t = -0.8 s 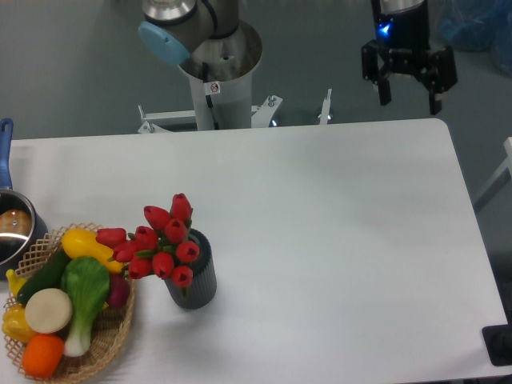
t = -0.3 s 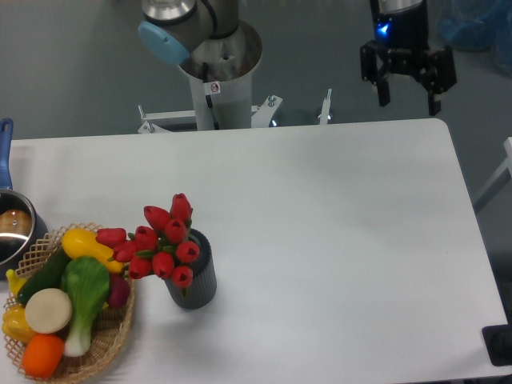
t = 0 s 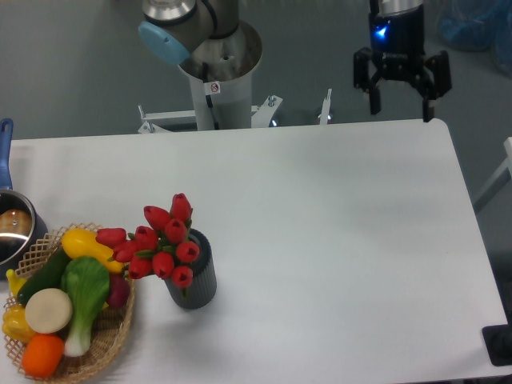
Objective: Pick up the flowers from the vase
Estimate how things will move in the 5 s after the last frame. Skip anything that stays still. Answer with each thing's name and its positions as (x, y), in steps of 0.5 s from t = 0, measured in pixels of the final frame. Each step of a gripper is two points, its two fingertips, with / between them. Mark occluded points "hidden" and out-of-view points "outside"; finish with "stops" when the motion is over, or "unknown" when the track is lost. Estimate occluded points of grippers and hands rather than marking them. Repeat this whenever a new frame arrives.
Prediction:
gripper: (426, 120)/(377, 113) (408, 135)/(353, 131) (378, 155)/(324, 146) (349, 169)/(296, 154) (304, 195)/(258, 173) (256, 215)/(216, 185) (233, 229)/(196, 195) (222, 253)/(188, 216) (208, 266)/(178, 227) (196, 267)/(168, 227) (191, 269)/(163, 228)

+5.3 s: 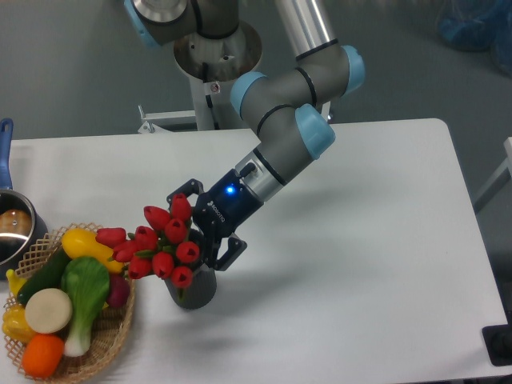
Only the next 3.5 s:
red tulip bouquet: (158, 243) (153, 243) (150, 243) (152, 242) (152, 226) (147, 203) (168, 179) (206, 159)
gripper: (189, 273)/(161, 232) (186, 274)/(160, 235) (173, 266)/(162, 248) (173, 262)/(165, 250) (171, 247)/(161, 234) (161, 229)/(150, 215) (173, 211)/(159, 197) (264, 180)/(246, 167)

